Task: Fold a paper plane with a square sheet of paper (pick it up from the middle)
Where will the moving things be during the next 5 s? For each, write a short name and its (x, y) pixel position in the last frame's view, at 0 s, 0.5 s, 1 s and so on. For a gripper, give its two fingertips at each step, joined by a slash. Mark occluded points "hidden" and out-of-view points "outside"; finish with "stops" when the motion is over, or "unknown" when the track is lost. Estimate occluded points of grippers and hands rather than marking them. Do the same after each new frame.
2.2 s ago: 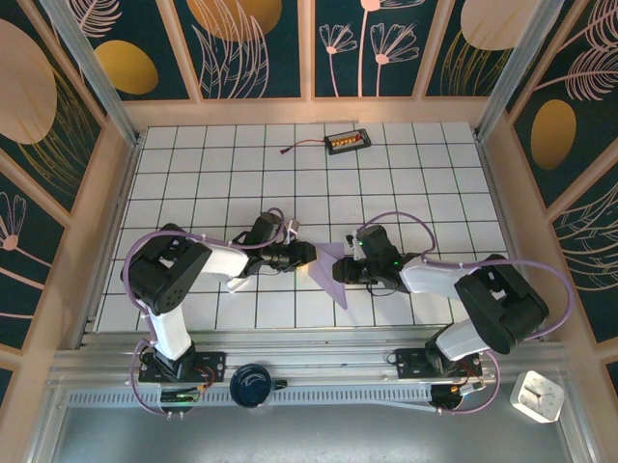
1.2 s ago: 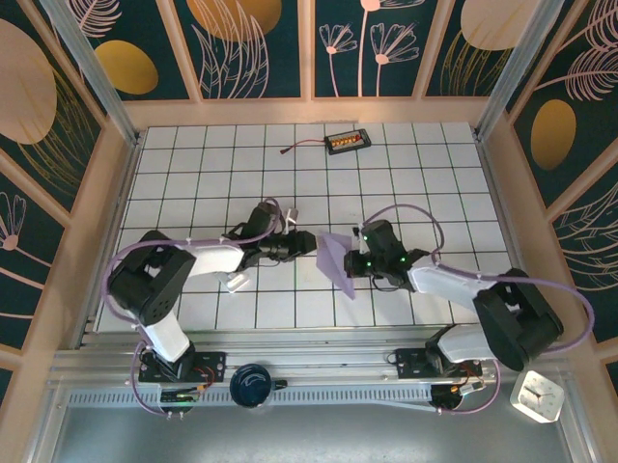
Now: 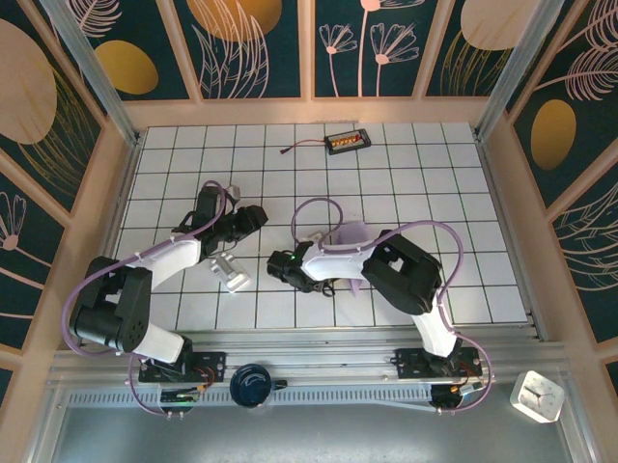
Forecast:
lilac folded paper: (353, 252) (347, 253) (341, 255) (335, 255) (333, 255) (332, 254) (330, 254) (329, 254) (327, 251) stops
robot's left gripper: (257, 222)/(265, 216) (286, 246)/(292, 243) (336, 253)/(336, 253) (326, 241)/(328, 240) (315, 242)/(319, 240) (325, 265)/(325, 265) (321, 265)/(321, 265) (321, 266)/(321, 266) (316, 265)/(323, 265) (312, 266)/(326, 272) (315, 263)/(326, 269)
robot's right gripper: (338, 265)/(342, 263) (330, 251)/(338, 250) (350, 269)/(351, 269) (329, 273)/(331, 274) (340, 245)/(348, 249) (351, 252)/(363, 257) (346, 259)/(357, 264) (345, 258)/(348, 259) (342, 253)/(342, 253) (338, 253)/(338, 253) (335, 253)/(335, 253)

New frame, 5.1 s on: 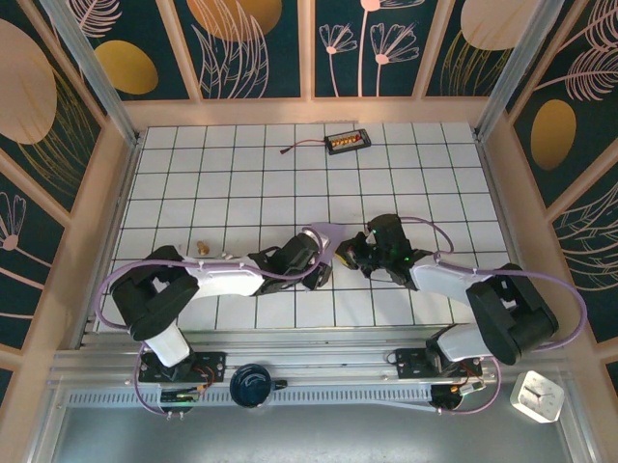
robot's left gripper: (314, 263)/(326, 270) (310, 264)/(326, 274) (305, 267)/(321, 279) (306, 269)/(317, 278) (309, 272)/(316, 277) (312, 273)/(314, 275) stops
robot's right gripper: (335, 253)/(335, 253) (336, 259)/(336, 259) (334, 260)/(334, 260) (334, 261)/(334, 261) (334, 261)/(334, 261) (335, 259)/(336, 261) (346, 241)/(352, 246) (341, 254)/(351, 265) (337, 252)/(346, 263) (342, 253)/(346, 259) (345, 252)/(347, 254)

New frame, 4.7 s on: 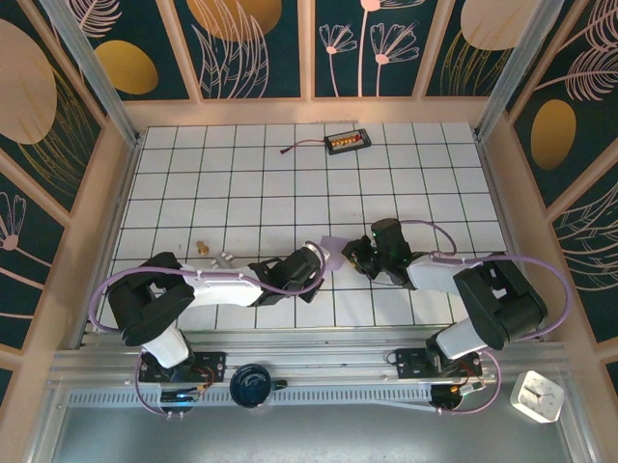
robot's right gripper: (343, 253)/(347, 257) (347, 253)/(347, 253) (345, 247)/(345, 247) (345, 248)/(345, 248) (348, 252)/(348, 253) (348, 248)/(348, 248) (347, 247)/(349, 248) (344, 242)/(347, 245) (347, 248)/(347, 248) (347, 247)/(347, 247) (348, 242)/(349, 243)

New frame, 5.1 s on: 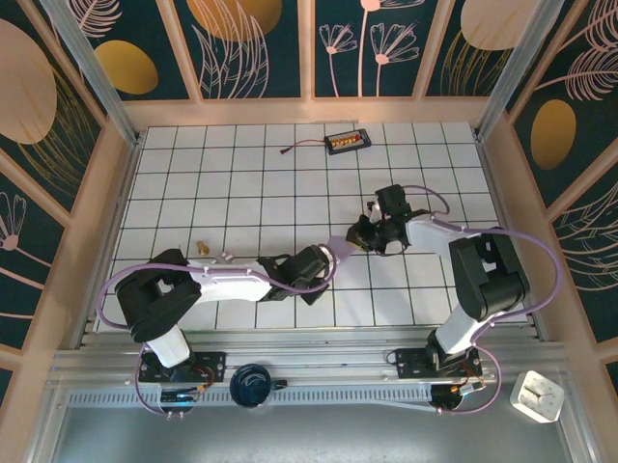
lilac folded paper: (335, 258) (342, 260) (343, 264) stops
robot's left gripper: (319, 281)/(319, 281) (325, 285)/(325, 285) (329, 288)/(329, 288) (332, 293)/(332, 293) stops
robot's right gripper: (347, 241)/(349, 242) (349, 235)/(355, 238) (356, 228)/(365, 231) (360, 234)/(371, 237) (361, 240)/(371, 243) (357, 248)/(365, 249) (345, 266)/(348, 266) stops

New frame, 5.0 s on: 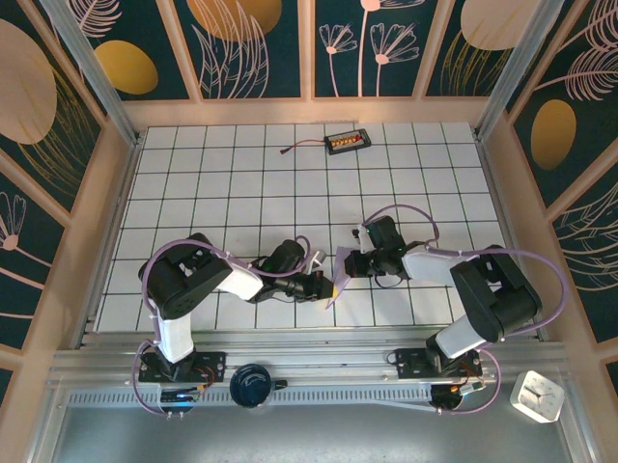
robot's left gripper: (336, 295)/(336, 295) (332, 295)/(335, 294) (327, 290)/(334, 288) (342, 283)/(342, 283) (340, 291)/(340, 291) (337, 296)/(337, 296) (336, 298)/(336, 298) (335, 306)/(335, 306) (334, 307)/(334, 307) (342, 294)/(342, 294) (341, 291)/(341, 291)

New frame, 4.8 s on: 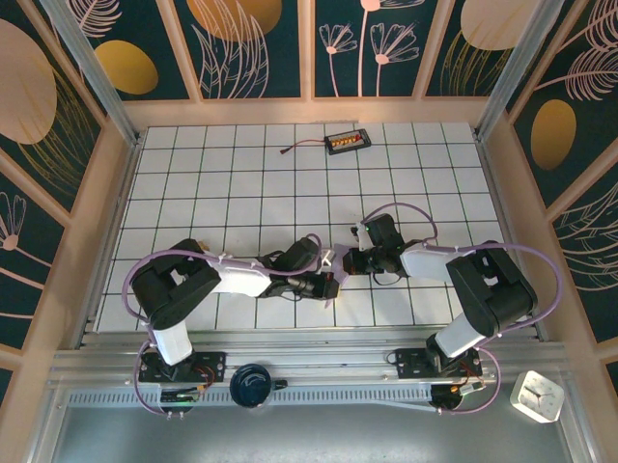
robot's left gripper: (338, 292)/(338, 292) (342, 291)/(342, 291) (334, 296)/(334, 296) (325, 307)/(325, 307) (332, 293)/(332, 293) (330, 296)/(330, 296) (328, 297)/(328, 297) (328, 297)/(328, 297) (328, 298)/(328, 298) (328, 298)/(328, 298) (327, 293)/(327, 293)
robot's right gripper: (345, 266)/(345, 266) (345, 266)/(345, 266) (344, 265)/(344, 265) (343, 265)/(343, 265) (343, 265)/(343, 265) (343, 264)/(343, 264) (339, 256)/(340, 256) (331, 282)/(331, 282) (331, 285)/(331, 285) (335, 277)/(335, 277) (334, 276)/(334, 276)

